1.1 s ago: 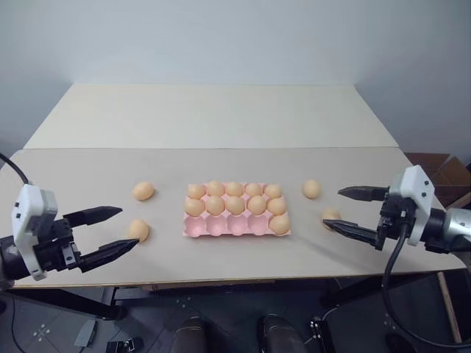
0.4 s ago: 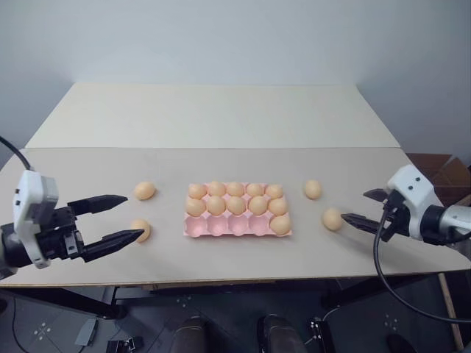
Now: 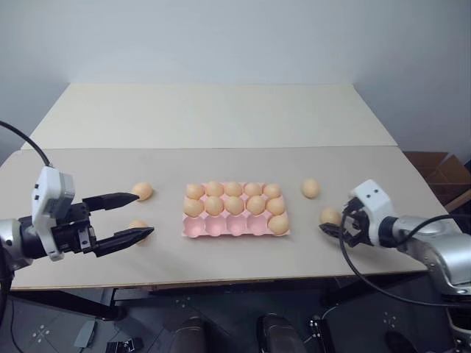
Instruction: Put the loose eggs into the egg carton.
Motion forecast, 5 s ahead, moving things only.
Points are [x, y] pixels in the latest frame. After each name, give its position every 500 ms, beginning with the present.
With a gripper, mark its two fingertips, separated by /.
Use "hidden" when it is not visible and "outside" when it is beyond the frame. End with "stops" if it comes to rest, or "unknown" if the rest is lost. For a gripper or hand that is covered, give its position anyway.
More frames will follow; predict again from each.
brown egg: [331, 218] [309, 214] [252, 207] [255, 218] [258, 223] stops
brown egg: [311, 189] [311, 189] [311, 189] [311, 189] [310, 189] [307, 188] [304, 188] [260, 193] [235, 219] [234, 223] [235, 223]
left gripper: [140, 197]/[155, 229] [142, 196]/[156, 228] [146, 195]/[160, 227] [140, 199]/[156, 231] [131, 204]/[147, 235] [124, 205]/[139, 238] [133, 199]/[147, 234] [134, 203]/[148, 238] [134, 204]/[149, 239] [112, 212]/[130, 244] [89, 234]/[111, 255]
right gripper: [341, 210]/[319, 226] [313, 207]/[296, 218] [258, 201]/[241, 214] [291, 200]/[272, 219] [327, 194]/[307, 217] [335, 189]/[316, 211] [307, 179]/[286, 193] [266, 186]/[247, 199] [239, 208]/[220, 229] [296, 194]/[280, 220] [318, 198]/[307, 229]

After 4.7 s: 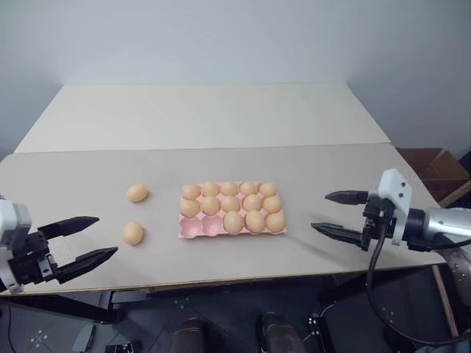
brown egg: [132, 233] [135, 232] [138, 231] [145, 220] [206, 218] [218, 223] stops
brown egg: [137, 193] [140, 192] [144, 191] [145, 190] [142, 191] [143, 190] [140, 192] [146, 190] [146, 189] [145, 189] [153, 194]
left gripper: [99, 218]/[119, 248] [82, 244]/[107, 260] [118, 229]/[144, 237] [140, 216]/[158, 225] [204, 212]/[216, 228] [215, 213]/[226, 232] [163, 189]/[180, 216] [101, 213]/[127, 236] [119, 200]/[140, 217] [138, 187]/[154, 197] [149, 182]/[163, 196]
right gripper: [325, 197]/[311, 225] [314, 198]/[305, 232] [302, 197]/[296, 234] [299, 196]/[292, 235] [296, 194]/[289, 234] [296, 193]/[288, 233] [295, 195]/[287, 235] [296, 197]/[288, 234] [294, 192]/[285, 230] [293, 188]/[282, 226] [292, 187]/[280, 225]

